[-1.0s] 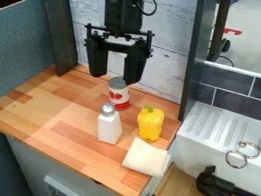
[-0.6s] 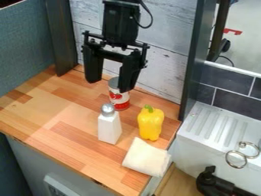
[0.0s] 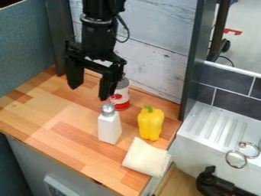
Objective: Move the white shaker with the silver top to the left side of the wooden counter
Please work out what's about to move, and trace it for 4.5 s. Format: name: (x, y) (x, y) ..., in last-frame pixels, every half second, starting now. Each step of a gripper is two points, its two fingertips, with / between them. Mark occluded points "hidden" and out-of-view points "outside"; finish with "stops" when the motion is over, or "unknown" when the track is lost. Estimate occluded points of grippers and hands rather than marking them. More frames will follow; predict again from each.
white shaker with silver top: (109, 125) (109, 125) (109, 125) (110, 125) (89, 119) (64, 111) (48, 113) (48, 127) (47, 127) (45, 126)
black robot gripper: (75, 88)/(104, 99) (84, 101)/(110, 111) (89, 106)/(115, 115) (97, 112)/(115, 117) (77, 107)/(93, 111) (50, 100)/(67, 102) (34, 101)/(50, 104) (34, 113)/(51, 115) (37, 106)/(59, 109) (39, 99)/(66, 104)

